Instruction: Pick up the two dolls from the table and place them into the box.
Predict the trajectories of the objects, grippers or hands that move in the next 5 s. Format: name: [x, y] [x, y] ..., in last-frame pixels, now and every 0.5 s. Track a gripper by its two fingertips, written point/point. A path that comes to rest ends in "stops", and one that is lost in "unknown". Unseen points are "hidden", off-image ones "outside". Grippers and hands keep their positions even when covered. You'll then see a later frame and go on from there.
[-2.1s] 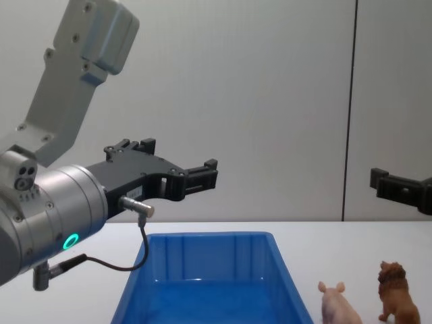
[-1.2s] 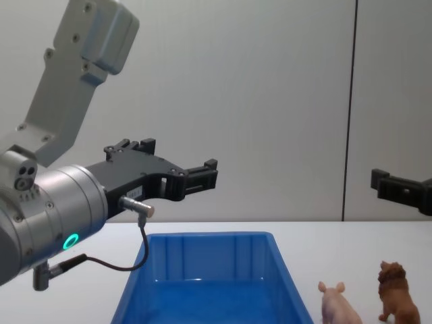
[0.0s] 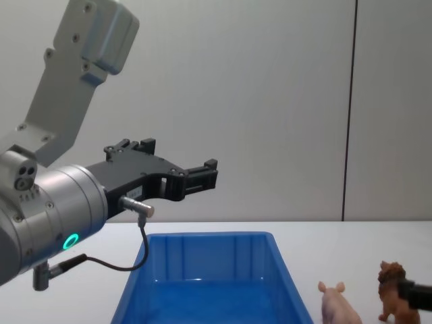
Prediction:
brown toy lion: [398, 296] [398, 296] [397, 295] [389, 278] [360, 227] [296, 189] [180, 303] stops
right gripper: [404, 289]/[431, 275] [388, 313]/[431, 301] [387, 320]/[419, 313] [391, 301]/[413, 296] [362, 249]/[386, 243] [298, 211]/[321, 203] [235, 224]/[269, 215] [252, 235]/[301, 222] [305, 266]/[356, 249] [328, 301]/[382, 283] [323, 318]/[373, 304]

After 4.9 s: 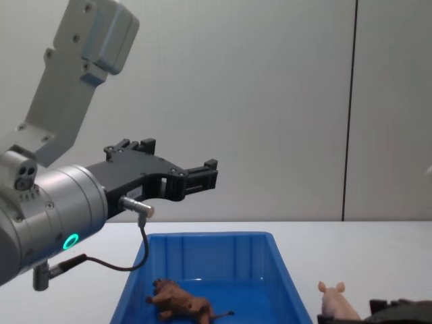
pink toy pig: [339, 309] [334, 283] [329, 258] [307, 245] [214, 286] [188, 313] [195, 321] stops
left gripper: [150, 144]/[213, 164] [150, 144]/[213, 164] [150, 144]/[213, 164] [150, 144]/[213, 164] [150, 144]/[213, 164] [150, 144]/[213, 164] [149, 144]/[212, 164] [136, 152]/[200, 173] [83, 190]/[152, 211] [22, 252]/[94, 271] [0, 297]/[64, 317]
right gripper: [323, 323]/[375, 308] [320, 299]/[365, 287] [318, 276]/[355, 265] [305, 253]/[337, 244] [255, 231]/[292, 219] [243, 226]/[289, 211] [279, 233]/[327, 214] [308, 237]/[355, 217] [316, 239]/[363, 218] stops

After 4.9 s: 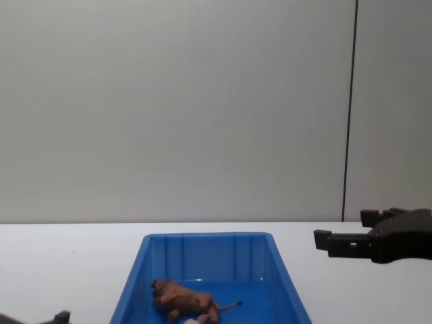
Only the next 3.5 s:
small blue toy: hidden hidden hidden hidden hidden [129, 246] [179, 275] [170, 307]
left gripper: [0, 297]/[64, 317] outside outside outside outside [119, 213]/[151, 223] [184, 172]/[232, 192] [205, 157]/[265, 182]

